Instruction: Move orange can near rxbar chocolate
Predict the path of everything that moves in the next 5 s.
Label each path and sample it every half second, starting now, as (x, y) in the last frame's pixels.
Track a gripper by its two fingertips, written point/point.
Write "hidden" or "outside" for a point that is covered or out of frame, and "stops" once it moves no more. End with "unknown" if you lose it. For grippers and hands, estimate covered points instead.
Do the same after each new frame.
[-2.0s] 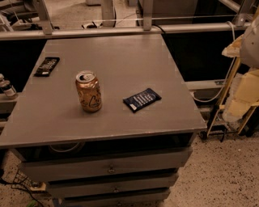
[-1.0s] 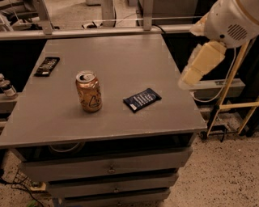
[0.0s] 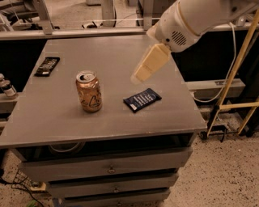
orange can: (89, 92) (89, 92) (89, 92) (89, 92) (89, 92) (88, 93) (86, 95) (102, 81) (122, 63) (122, 59) (115, 55)
robot gripper: (135, 80)/(148, 33) (113, 90)/(126, 47) (97, 96)/(108, 55) (87, 101)/(98, 59) (80, 105)/(89, 64) (74, 101)/(81, 72) (72, 95)/(76, 76) (90, 79)/(93, 63) (112, 59)/(115, 45) (111, 54)/(115, 41) (104, 50)/(108, 37)

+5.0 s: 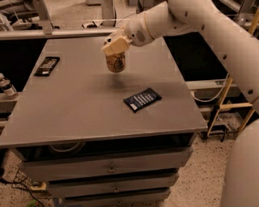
orange can: (115, 55) (102, 46) (89, 45) (75, 48) (64, 53) (62, 55) (60, 56) (59, 57) (58, 57) (56, 58) (55, 58)
robot gripper: (104, 50)/(108, 37) (90, 41)/(94, 29) (76, 40)/(81, 28) (61, 42)/(67, 31) (49, 46)/(55, 36) (47, 48)/(53, 38) (45, 51)/(50, 40) (43, 51)/(49, 41) (41, 52)/(48, 41) (37, 59)/(49, 37) (45, 60)/(60, 35)

